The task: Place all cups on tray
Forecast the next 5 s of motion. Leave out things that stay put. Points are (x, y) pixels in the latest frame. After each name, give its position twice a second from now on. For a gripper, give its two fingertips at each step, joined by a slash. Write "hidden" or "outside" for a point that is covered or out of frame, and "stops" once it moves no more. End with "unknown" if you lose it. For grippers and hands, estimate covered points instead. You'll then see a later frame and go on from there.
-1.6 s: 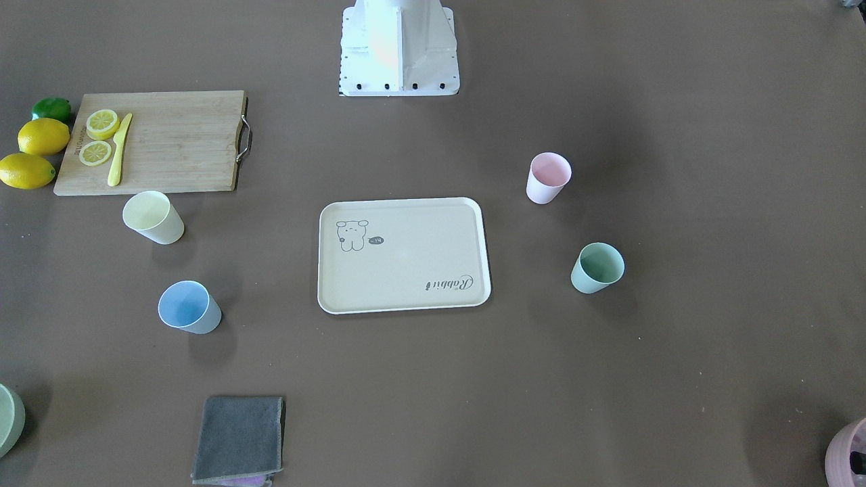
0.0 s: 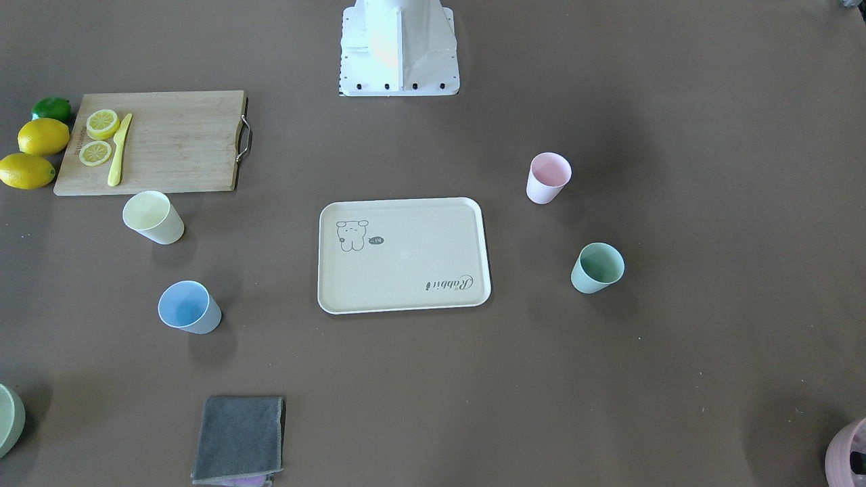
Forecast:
robot's left gripper: outside outside outside outside outside outside outside outside outside/(813, 217) (864, 246)/(810, 234) outside/(820, 239)
robot's right gripper: outside outside outside outside outside outside outside outside outside (28, 223)/outside (107, 217)/(53, 220)

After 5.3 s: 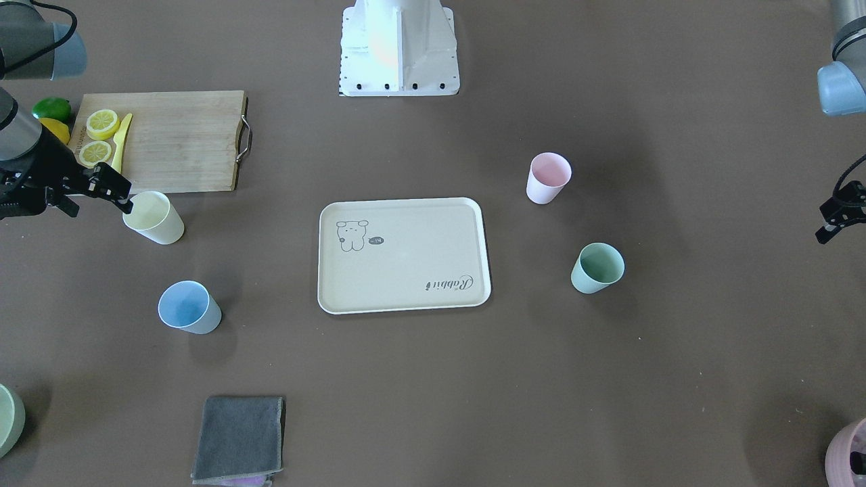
cream cup: (153, 218) (154, 217) (155, 216) (157, 215) (202, 219) (253, 223) (314, 222) (351, 221) stops
robot's right gripper: (128, 210)/(78, 213) (141, 210)/(93, 212) (142, 216)/(103, 217) (140, 216)/(137, 217) (140, 222)/(138, 222) (213, 226)/(211, 226) (307, 225)/(305, 225) (337, 219)/(335, 219) (336, 219)/(334, 219) (335, 220)/(331, 220) (348, 225)/(321, 222)

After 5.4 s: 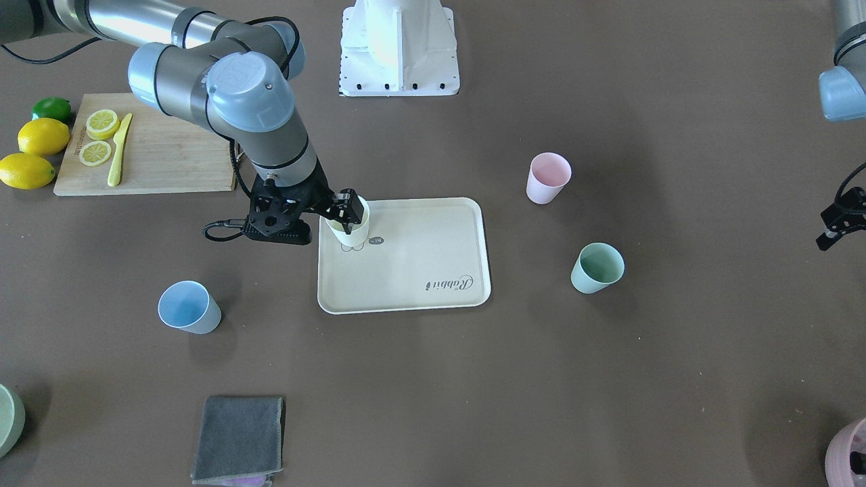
green cup: (597, 268) (597, 268) (597, 268) (597, 268) (597, 268) (597, 268) (597, 269) (598, 270) (581, 268) (529, 260) (477, 252)
robot's left gripper: outside/(822, 246) outside/(822, 249) outside/(815, 256) (772, 273)/(721, 266) (703, 271)/(654, 263) (654, 271)/(606, 262) (638, 273)/(604, 266) (631, 276)/(607, 271) (619, 275)/(618, 275) (600, 280)/(598, 280) (508, 259)/(506, 259)
robot's right gripper: (347, 230)/(297, 225) (256, 271)/(199, 267) (176, 294)/(116, 293) (158, 298)/(99, 297) (149, 300)/(90, 298) (147, 300)/(88, 299) (145, 300)/(86, 298) (145, 300)/(86, 297) stops

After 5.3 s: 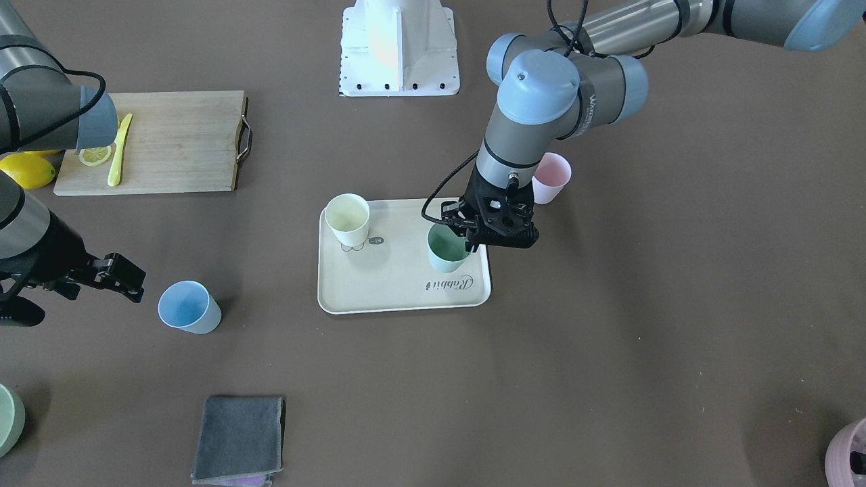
green cup: (449, 248) (452, 255) (454, 263) stops
blue cup: (189, 307) (189, 307) (189, 307) (189, 307) (189, 307) (189, 307) (189, 307) (227, 300) (277, 291) (324, 282) (354, 277)
robot's left gripper: (473, 248)/(472, 248) (476, 260)/(475, 260) (476, 268)/(474, 268) (486, 270)/(468, 268) (521, 266)/(468, 259) (553, 262)/(497, 253) (565, 259)/(507, 249) (577, 264)/(518, 254) (604, 271)/(544, 261) (638, 269)/(578, 257) (654, 268)/(593, 258)
robot's right gripper: (138, 296)/(79, 294) (138, 297)/(78, 294) (137, 297)/(78, 295) (138, 296)/(78, 295) (149, 296)/(90, 294) (184, 300)/(129, 301) (186, 303)/(151, 304) (176, 306)/(174, 306) (214, 309)/(212, 309) (311, 278)/(309, 278) (340, 273)/(338, 273)

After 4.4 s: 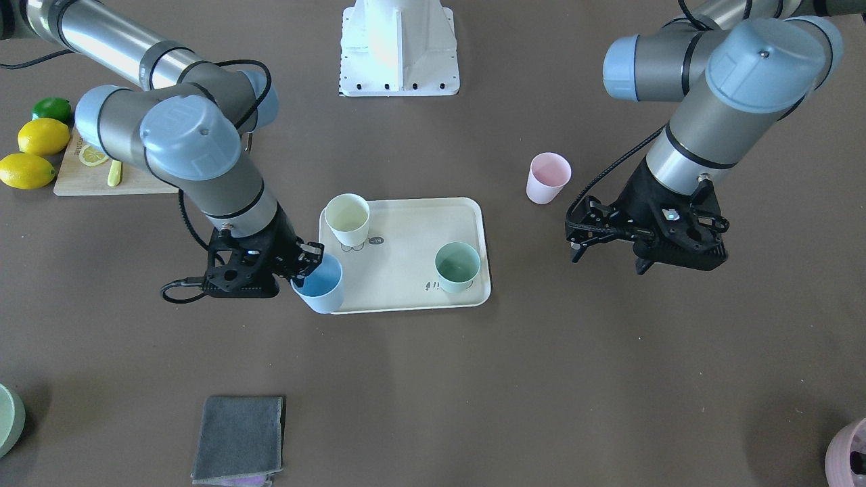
blue cup: (318, 283) (348, 278) (360, 277) stops
pink cup: (548, 177) (548, 177) (548, 177) (548, 177) (548, 177) (548, 177) (548, 177) (548, 177) (543, 178) (526, 179) (509, 181)
robot's left gripper: (635, 269)/(575, 258) (651, 268)/(591, 257) (661, 269)/(600, 259) (659, 265)/(599, 257) (639, 223)/(584, 218) (620, 189)/(570, 185) (605, 180)/(559, 175) (593, 181)/(549, 176) (579, 185)/(548, 182) (559, 184)/(557, 184) (529, 185)/(528, 185)
robot's right gripper: (297, 284)/(295, 284) (339, 272)/(337, 272) (343, 277)/(341, 277) (348, 287)/(308, 285) (291, 308)/(234, 307) (220, 306)/(160, 307) (199, 305)/(139, 306) (191, 303)/(131, 303) stops

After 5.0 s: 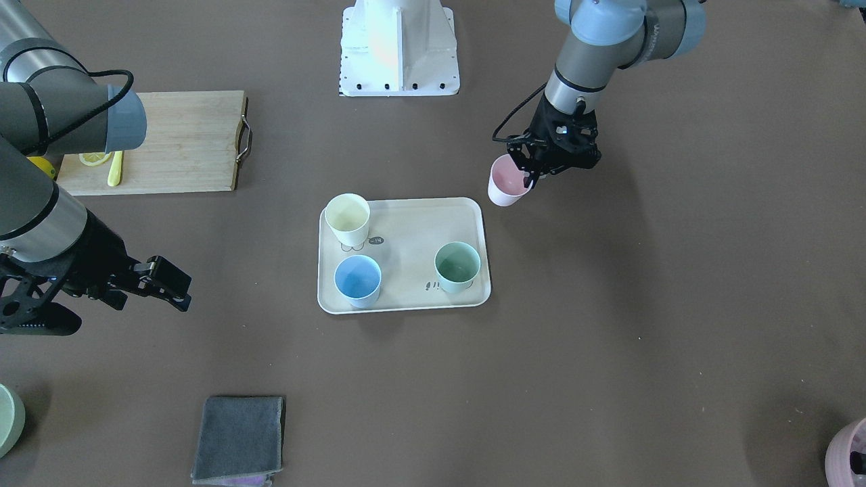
pink cup: (510, 180) (481, 196) (452, 212) stops
robot's left gripper: (532, 185)/(530, 185) (489, 196)/(487, 196) (472, 217)/(470, 217) (471, 216)/(460, 215) (509, 219)/(463, 210) (605, 217)/(548, 204) (686, 255)/(625, 248) (808, 266)/(743, 262) outside outside outside
robot's right gripper: (186, 305)/(126, 304) (183, 305)/(124, 304) (178, 305)/(119, 303) (171, 306)/(112, 303) (160, 308)/(102, 304) (103, 280)/(41, 276) outside outside outside stops

